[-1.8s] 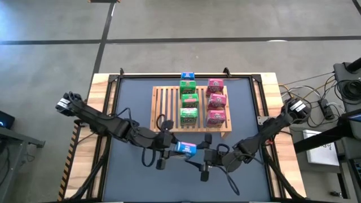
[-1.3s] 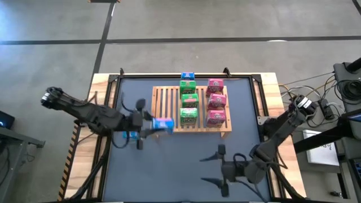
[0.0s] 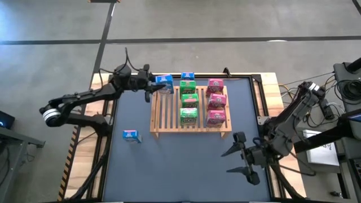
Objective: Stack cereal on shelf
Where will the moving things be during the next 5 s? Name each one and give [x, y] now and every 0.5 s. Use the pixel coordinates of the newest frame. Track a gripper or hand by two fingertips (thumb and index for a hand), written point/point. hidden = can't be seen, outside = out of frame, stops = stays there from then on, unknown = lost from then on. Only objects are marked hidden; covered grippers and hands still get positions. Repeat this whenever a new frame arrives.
robot's left gripper: [165, 80]/[165, 84] [166, 82]/[166, 86] [165, 84]/[165, 89] [165, 84]/[165, 90] [161, 85]/[160, 94] [153, 84]/[154, 93] [155, 86]/[157, 95] [158, 85]/[161, 94] [158, 85]/[162, 94] [160, 88]/[162, 94] [160, 90]/[160, 96]

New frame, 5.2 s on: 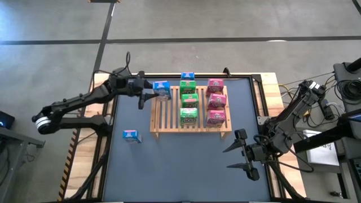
blue cereal box: [132, 136] [132, 136] [132, 136] [132, 136] [132, 136] [132, 136] [132, 136] [132, 136] [132, 136] [132, 136] [136, 127]
robot's left gripper: [159, 89]/[159, 95] [161, 90]/[161, 95] [161, 89]/[161, 97] [158, 90]/[158, 99] [147, 94]/[147, 102] [143, 109]/[142, 120] [141, 123]/[141, 133] [132, 126]/[132, 136] [130, 130]/[130, 140] [132, 132]/[132, 138] [132, 126]/[132, 131]

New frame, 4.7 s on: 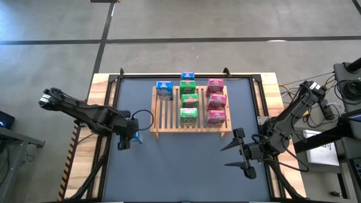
blue cereal box: [133, 136] [139, 121] [146, 113] [155, 108] [163, 105] stops
robot's left gripper: [132, 132]/[132, 137] [134, 117]/[134, 123] [148, 103]/[147, 109] [157, 99]/[157, 105] [162, 99]/[161, 105] [164, 98]/[164, 105] [160, 95]/[160, 105] [149, 84]/[150, 95] [147, 87]/[148, 97] [153, 88]/[155, 99] [157, 88]/[159, 99]
robot's right gripper: [224, 164]/[221, 151] [224, 164]/[221, 151] [224, 164]/[221, 151] [224, 164]/[220, 151] [224, 164]/[220, 151] [224, 164]/[220, 152] [224, 164]/[220, 152] [219, 142]/[218, 128] [229, 84]/[232, 70] [217, 60]/[218, 50] [204, 45]/[205, 37]

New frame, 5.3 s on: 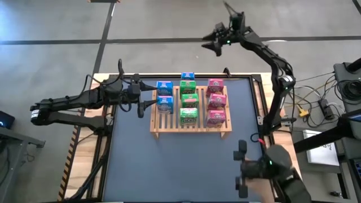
human hand: [244, 182]/[245, 159] [246, 178]/[247, 158] [241, 180]/[244, 162] [239, 183]/[241, 164] [237, 186]/[238, 165] [235, 188]/[236, 166] [237, 184]/[238, 161] [239, 186]/[239, 162] [235, 193]/[233, 169] [226, 194]/[226, 170] [221, 195]/[221, 173]
robot's left gripper: [157, 89]/[159, 99] [157, 89]/[159, 99] [158, 89]/[159, 100] [158, 89]/[160, 100] [158, 89]/[160, 100] [158, 88]/[160, 99] [149, 69]/[153, 79] [137, 52]/[143, 60] [136, 50]/[143, 58] [138, 53]/[144, 59] [137, 54]/[143, 59]
robot's right gripper: [202, 44]/[203, 38] [209, 54]/[209, 49] [209, 63]/[210, 58] [208, 68]/[209, 62] [205, 74]/[205, 68] [204, 68]/[204, 62] [203, 60]/[204, 54] [205, 51]/[205, 45] [197, 57]/[198, 51] [194, 70]/[194, 64] [193, 75]/[192, 66]

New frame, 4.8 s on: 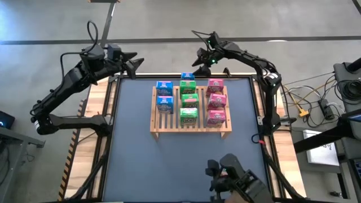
blue cereal box: [188, 80] [188, 80] [188, 80] [188, 79] [187, 70] [186, 56] [185, 46] [178, 56] [173, 67] [170, 72] [170, 73]
human hand: [221, 195]/[222, 171] [220, 197]/[219, 175] [219, 198]/[217, 179] [219, 197]/[218, 179] [222, 198]/[221, 178] [228, 200]/[227, 177] [232, 202]/[232, 182] outside outside outside outside
robot's left gripper: [137, 54]/[143, 59] [137, 54]/[143, 58] [136, 54]/[143, 58] [136, 54]/[143, 58] [137, 54]/[143, 58] [137, 55]/[143, 59] [137, 55]/[144, 60] [149, 57]/[153, 63] [156, 62]/[160, 70] [162, 65]/[164, 72] [166, 67]/[167, 73]
robot's right gripper: [193, 73]/[192, 66] [192, 78]/[191, 69] [192, 81]/[191, 73] [192, 79]/[192, 73] [191, 72]/[191, 69] [193, 54]/[194, 50] [192, 45]/[193, 41] [187, 55]/[187, 51] [182, 64]/[181, 60] [180, 71]/[178, 67] [180, 71]/[178, 67]

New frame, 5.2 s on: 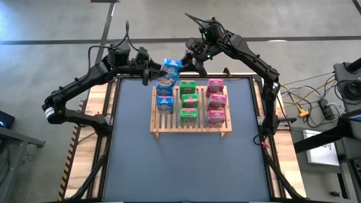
blue cereal box: [170, 73] [164, 70] [151, 90] [155, 108] [161, 116] [164, 118] [166, 120] [162, 120] [162, 119] [164, 119] [166, 119]
robot's left gripper: [166, 68]/[166, 72] [160, 66]/[161, 70] [147, 80]/[146, 85] [154, 108]/[153, 115] [157, 112]/[157, 118] [163, 114]/[163, 120] [163, 116]/[163, 122] [159, 116]/[159, 121] [159, 114]/[159, 119] [162, 115]/[163, 121] [163, 116]/[163, 121]
robot's right gripper: [179, 71]/[178, 67] [182, 70]/[179, 63] [197, 45]/[195, 36] [197, 38]/[196, 30] [197, 38]/[196, 31] [197, 36]/[196, 29] stops

